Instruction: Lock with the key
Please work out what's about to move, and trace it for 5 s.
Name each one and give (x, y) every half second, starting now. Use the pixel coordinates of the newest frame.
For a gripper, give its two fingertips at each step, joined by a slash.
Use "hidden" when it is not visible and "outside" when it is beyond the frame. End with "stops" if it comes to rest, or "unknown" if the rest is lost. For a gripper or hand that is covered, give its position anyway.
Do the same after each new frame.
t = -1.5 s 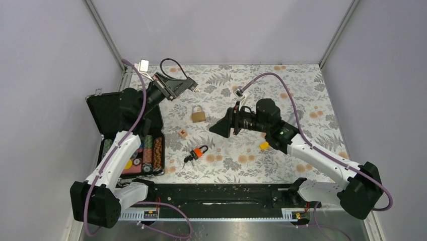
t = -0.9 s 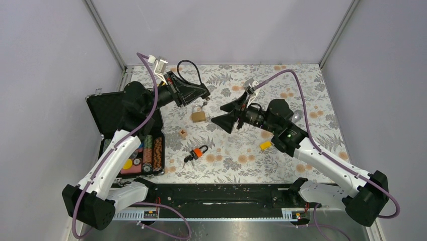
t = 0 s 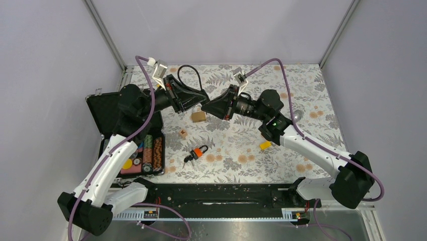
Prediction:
black cable lock: (193, 83) (188, 85) (183, 87) (185, 83) (187, 80) (190, 82) (192, 85) (194, 86) (196, 87) stops
robot's left gripper: (205, 94)/(207, 96) (201, 90)/(206, 99) (191, 82)/(194, 84) (196, 82)/(197, 82) (200, 80)/(202, 81) (205, 83)/(206, 84) (207, 87)/(210, 89) (209, 88)/(211, 90) (211, 90)/(213, 92) stops

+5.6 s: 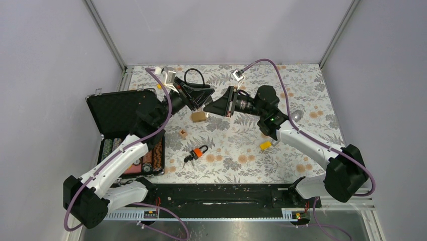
black cable lock: (199, 87) (198, 87) (197, 87) hidden hidden hidden (210, 93) (207, 89) (204, 84) (200, 81) (196, 80)
small silver keys: (207, 113) (207, 112) (207, 111) (211, 105) (213, 99) (211, 104) (211, 109) (211, 110) (211, 110) (211, 108) (211, 105)
robot's left gripper: (214, 90)/(217, 92) (213, 87)/(218, 91) (211, 88)/(216, 92) (213, 108)/(220, 110) (213, 107)/(218, 107) (216, 105)/(213, 94) (217, 96)/(212, 84) (218, 93)/(217, 88) (218, 96)/(217, 94) (217, 96)/(217, 94) (211, 92)/(212, 92)
robot's right gripper: (204, 107)/(204, 106) (204, 105)/(204, 105) (206, 107)/(206, 106) (212, 92)/(212, 92) (212, 95)/(212, 95) (209, 102)/(209, 101) (208, 108)/(208, 108) (208, 111)/(208, 111) (208, 108)/(208, 107) (210, 110)/(210, 109) (215, 111)/(217, 106)

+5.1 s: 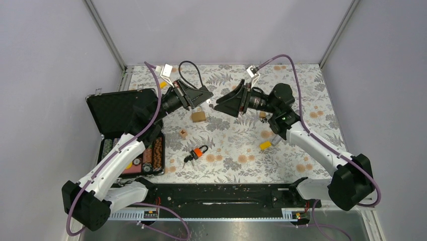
black cable lock: (195, 79) (193, 79) (192, 78) (190, 78) (189, 77) (216, 101) (233, 113) stops
small silver keys: (211, 104) (213, 109) (215, 115) (217, 121) (219, 126) (236, 123) (245, 123) (248, 120) (249, 116) stops
robot's left gripper: (211, 92)/(212, 92) (211, 92)/(213, 92) (212, 92)/(213, 93) (210, 98)/(212, 98) (206, 87)/(208, 88) (224, 104)/(226, 104) (239, 124)/(241, 124) (230, 119)/(242, 118) (214, 116)/(229, 115) (197, 115)/(214, 113) (166, 114)/(185, 110)
robot's right gripper: (214, 107)/(216, 101) (206, 103)/(206, 102) (206, 106)/(206, 106) (211, 110)/(211, 110) (216, 120)/(216, 120) (238, 112)/(238, 112) (248, 117)/(248, 117) (249, 116)/(249, 116) (245, 109)/(247, 110) (241, 111)/(250, 114) (202, 139)/(216, 139)

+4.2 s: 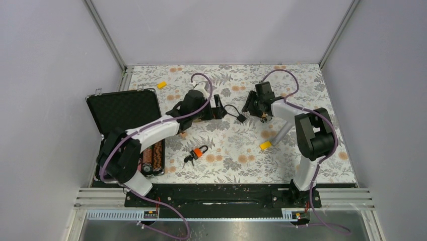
orange padlock: (199, 152) (199, 152) (199, 152) (199, 152) (204, 154) (212, 151) (222, 140) (224, 137) (224, 136) (225, 134) (226, 131)
black-headed keys: (187, 160) (188, 160) (188, 160) (189, 160) (194, 161) (204, 157) (216, 146) (216, 146) (213, 145) stops
robot's left gripper: (210, 113)/(226, 112) (183, 114)/(201, 111) (159, 121)/(177, 116) (149, 128)/(168, 124) (149, 129)/(168, 126) (165, 140)/(183, 136) (196, 140)/(209, 142) (209, 137)/(218, 141) (215, 136)/(222, 138) (219, 135)/(221, 136) (221, 133)/(223, 135)
robot's right gripper: (243, 110)/(251, 113) (220, 124)/(231, 125) (192, 143)/(209, 146) (194, 149)/(210, 155) (199, 150)/(207, 155) (216, 145)/(224, 151) (223, 132)/(231, 138) (225, 128)/(232, 134) (218, 129)/(225, 135) (218, 125)/(233, 135) (231, 126)/(243, 123)

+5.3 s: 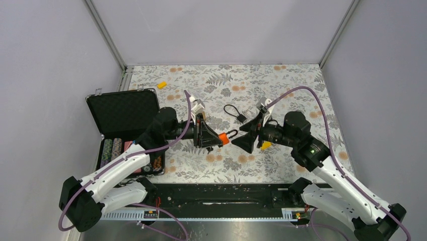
orange padlock: (227, 137) (226, 144) (225, 141) (224, 138) (224, 136) (225, 138) (225, 139) (222, 139) (224, 138) (232, 138) (234, 148)
black-headed keys: (209, 148) (209, 156) hidden hidden hidden (206, 147) hidden hidden hidden (220, 130) (221, 141)
robot's left gripper: (222, 139)/(223, 141) (222, 145)/(222, 148) (224, 143)/(221, 156) (225, 132)/(223, 146) (223, 132)/(223, 137) (223, 136)/(223, 140) (225, 136)/(224, 141) (226, 135)/(226, 139) (225, 128)/(228, 144) (222, 122)/(228, 142) (223, 133)/(224, 147)
robot's right gripper: (232, 141)/(239, 128) (233, 146)/(234, 139) (231, 140)/(231, 140) (232, 136)/(232, 136) (230, 135)/(230, 135) (234, 143)/(235, 132) (232, 136)/(232, 136) (228, 138)/(228, 138) (230, 140)/(230, 140) (241, 145)/(241, 145) (244, 153)/(244, 153)

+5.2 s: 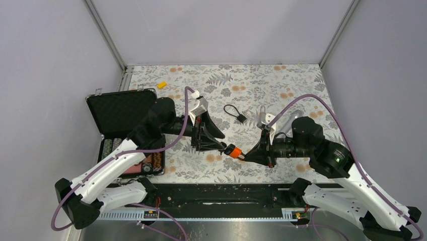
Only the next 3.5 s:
orange padlock: (235, 152) (235, 152) (236, 147) (243, 150) (230, 140) (223, 142) stops
black-headed keys: (222, 147) (220, 147) (218, 142) (213, 131) (211, 138) (210, 145) (209, 149) (209, 149)
robot's left gripper: (225, 137)/(225, 147) (226, 145)/(226, 145) (221, 137)/(221, 138) (218, 126)/(219, 126) (212, 137)/(212, 137) (211, 139)/(212, 139) (202, 143)/(212, 137) (181, 125)/(196, 117)
robot's right gripper: (244, 157)/(244, 157) (244, 158)/(244, 158) (245, 151)/(245, 151) (251, 155)/(251, 155) (236, 148)/(236, 148) (226, 147)/(226, 147) (220, 147)/(226, 148) (252, 126)/(267, 130)

